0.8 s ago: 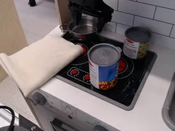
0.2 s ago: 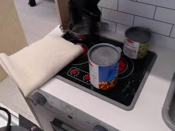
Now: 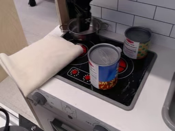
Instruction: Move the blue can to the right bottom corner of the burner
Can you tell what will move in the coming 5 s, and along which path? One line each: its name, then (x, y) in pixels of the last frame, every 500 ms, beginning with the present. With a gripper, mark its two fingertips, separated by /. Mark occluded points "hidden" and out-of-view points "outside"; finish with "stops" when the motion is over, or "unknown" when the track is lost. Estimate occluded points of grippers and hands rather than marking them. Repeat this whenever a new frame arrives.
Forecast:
blue soup can: (104, 66) (104, 66) (104, 66) (106, 66) (109, 67) (115, 67) (121, 68) (129, 75) (137, 86) (145, 94) (146, 93)
black robot gripper: (73, 21)/(83, 31) (72, 28)/(69, 40) (69, 38)/(62, 51) (85, 47)/(78, 61) (97, 53)/(90, 68) (104, 55)/(97, 70) (110, 58)/(103, 73) (117, 63)/(109, 79) (123, 71)/(115, 88) (129, 75)/(121, 93) (127, 61)/(120, 77)

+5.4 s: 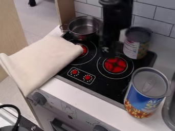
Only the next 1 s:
black robot gripper: (116, 44)/(109, 57) (98, 35)/(108, 47) (87, 27)/(101, 41)

